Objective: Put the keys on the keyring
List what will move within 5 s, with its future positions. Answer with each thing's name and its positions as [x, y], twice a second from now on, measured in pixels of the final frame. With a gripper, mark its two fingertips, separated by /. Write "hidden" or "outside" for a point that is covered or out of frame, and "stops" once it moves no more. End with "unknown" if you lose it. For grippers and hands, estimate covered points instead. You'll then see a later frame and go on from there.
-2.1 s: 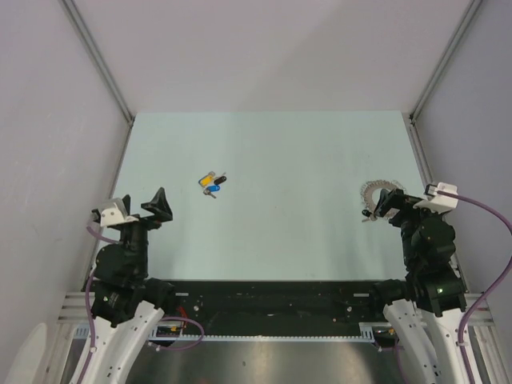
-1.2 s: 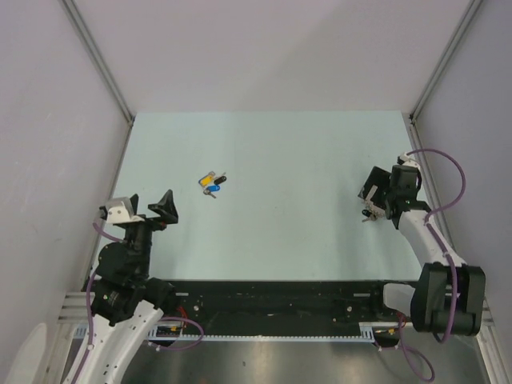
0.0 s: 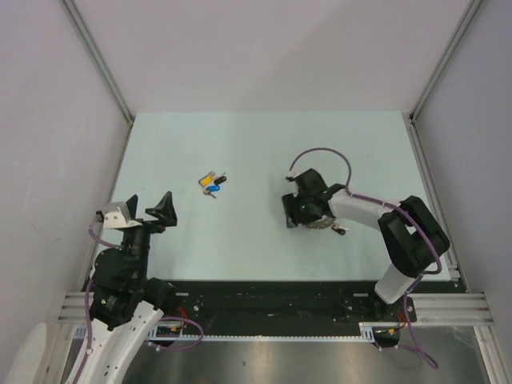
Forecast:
metal keyring disc with wire loops: [316, 210] [301, 219] [291, 225] [285, 228] [284, 226] stops
robot's right gripper: [289, 225]/[303, 221] [280, 238]/[292, 230] [312, 245]/[319, 242] [304, 238]/[310, 237] [303, 234]/[308, 233] [298, 215]/[306, 213] [291, 231]/[300, 228] [294, 236]/[302, 233] [297, 231]/[305, 229] [296, 231]/[300, 230] [295, 232]/[297, 231]

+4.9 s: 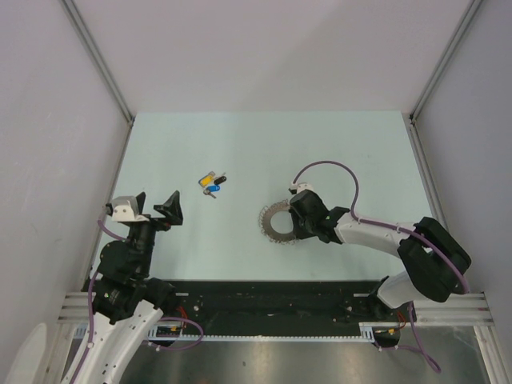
metal keyring disc with wire loops: [282, 222] [280, 222] [280, 223] [279, 223] [279, 223] [277, 217] [276, 212] [278, 208] [282, 215] [270, 212] [263, 225]
robot's left gripper: [146, 192]/[177, 190] [146, 192]/[177, 190] [146, 192]/[177, 190] [146, 192]/[177, 191] [146, 192]/[177, 191] [146, 192]/[177, 191] [153, 189]/[184, 191] [211, 181]/[233, 198] [249, 178]/[258, 196] [261, 190]/[263, 202] [265, 202]/[265, 208]
robot's right gripper: [295, 231]/[297, 231] [294, 232]/[295, 232] [292, 234]/[293, 234] [294, 232]/[296, 231] [290, 234]/[293, 234] [291, 234]/[291, 234] [285, 210]/[285, 210] [286, 188]/[286, 188] [282, 191]/[282, 191] [277, 196]/[277, 196] [273, 200]/[273, 200]

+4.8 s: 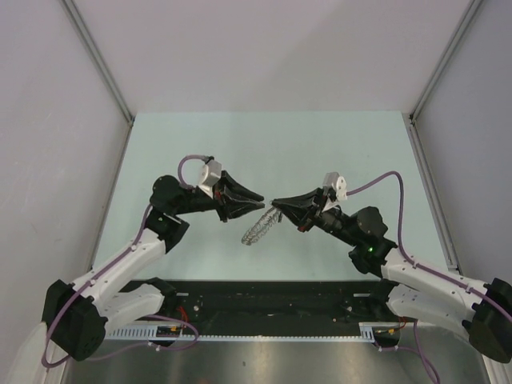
metal keyring disc with wire loops: [262, 225] [264, 226] [276, 219] [272, 227] [265, 226] [258, 236] [258, 237] [260, 228] [262, 220] stops
robot's left gripper: [264, 199]/[264, 204] [267, 203]/[267, 208] [269, 205]/[269, 210] [269, 208]/[269, 208] [264, 205]/[264, 205] [257, 214]/[257, 214] [257, 217]/[257, 217] [258, 219]/[258, 219] [241, 187]/[247, 199] [250, 190]/[253, 200] [256, 199]/[258, 203]
robot's right gripper: [273, 199]/[273, 199] [272, 200]/[272, 200] [271, 202]/[271, 202] [269, 203]/[269, 203] [282, 203]/[290, 190] [274, 215]/[280, 204] [261, 219]/[264, 210] [260, 218]/[260, 217] [262, 208]/[262, 208] [262, 201]/[262, 201] [262, 200]/[262, 200]

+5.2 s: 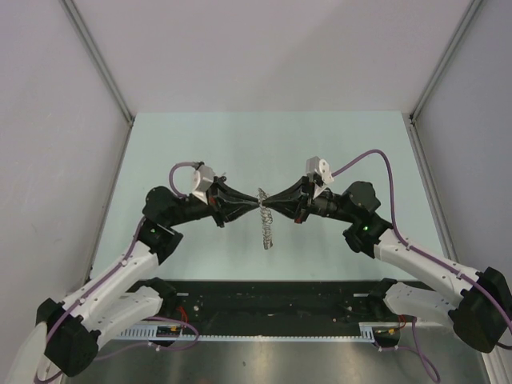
metal keyring disc with wire loops: [266, 219] [264, 221] [258, 224] [248, 228] [244, 235] [242, 231] [251, 233] [266, 235] [267, 238] [274, 236] [289, 225]
robot's left gripper: [258, 200]/[259, 203] [261, 206]/[261, 206] [258, 210]/[258, 210] [249, 218]/[249, 218] [241, 222]/[241, 222] [238, 218]/[238, 218] [254, 222]/[254, 222] [266, 224]/[266, 224] [268, 224]/[268, 224] [247, 196]/[256, 207] [199, 190]/[212, 186]
robot's right gripper: [263, 200]/[263, 200] [262, 203]/[262, 203] [263, 210]/[265, 198] [280, 206]/[293, 184] [276, 209]/[294, 194] [272, 209]/[289, 196] [272, 216]/[280, 202] [270, 222]/[272, 214] [269, 222]/[269, 222] [280, 216]/[280, 216] [291, 213]/[291, 213]

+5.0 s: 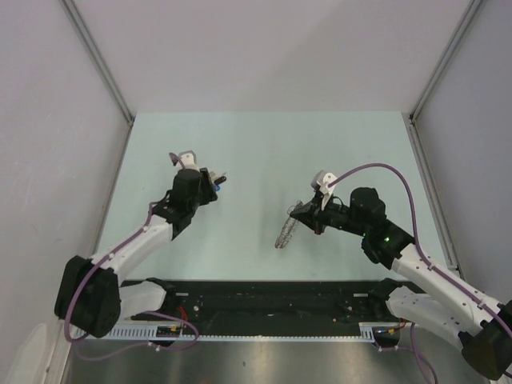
metal keyring disc with wire loops: [289, 225] [292, 225] [289, 229] [291, 229] [292, 229] [295, 227] [302, 234] [304, 232] [297, 237] [288, 241] [277, 240]
key with yellow tag: [206, 180] [206, 180] hidden [206, 180] hidden hidden [296, 193] [303, 215] [302, 217] [302, 217] hidden
robot's left gripper: [200, 190]/[214, 186] [200, 180]/[205, 178] [202, 181]/[205, 180] [201, 186]/[204, 185] [198, 184]/[198, 184] [213, 161]/[213, 161] [291, 188]/[291, 188] [298, 213]/[298, 213] [277, 206]/[285, 214] [252, 172]/[266, 188] [262, 205]/[264, 228]
robot's right gripper: [291, 213]/[291, 213] [295, 213]/[295, 213] [296, 212]/[296, 212] [297, 213]/[297, 213] [297, 213]/[297, 213] [301, 212]/[301, 212] [308, 217]/[308, 217] [309, 219]/[309, 219] [305, 223]/[305, 223] [293, 227]/[293, 227] [280, 225]/[280, 225]

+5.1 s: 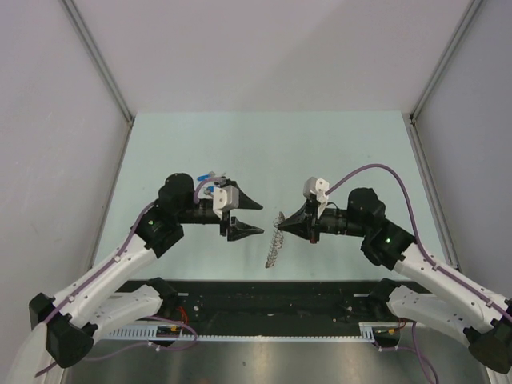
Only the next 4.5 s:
metal keyring disc with wire loops: [275, 240] [272, 242] [272, 238] [273, 236] [270, 237] [255, 231] [239, 225] [233, 221] [229, 223] [228, 222]
robot's left gripper: [263, 208]/[264, 230] [272, 219]/[271, 228] [273, 225]/[272, 228] [272, 221]/[272, 226] [272, 224]/[272, 224] [256, 221]/[256, 221] [235, 211]/[235, 211] [226, 206]/[226, 206] stops
robot's right gripper: [278, 225]/[278, 225] [272, 226]/[272, 226] [272, 225]/[272, 225] [273, 223]/[273, 223] [272, 224]/[273, 221] [277, 224]/[291, 198] [284, 212]/[305, 202] [289, 213]/[299, 209] [293, 215]/[298, 213] [294, 215]/[297, 214]

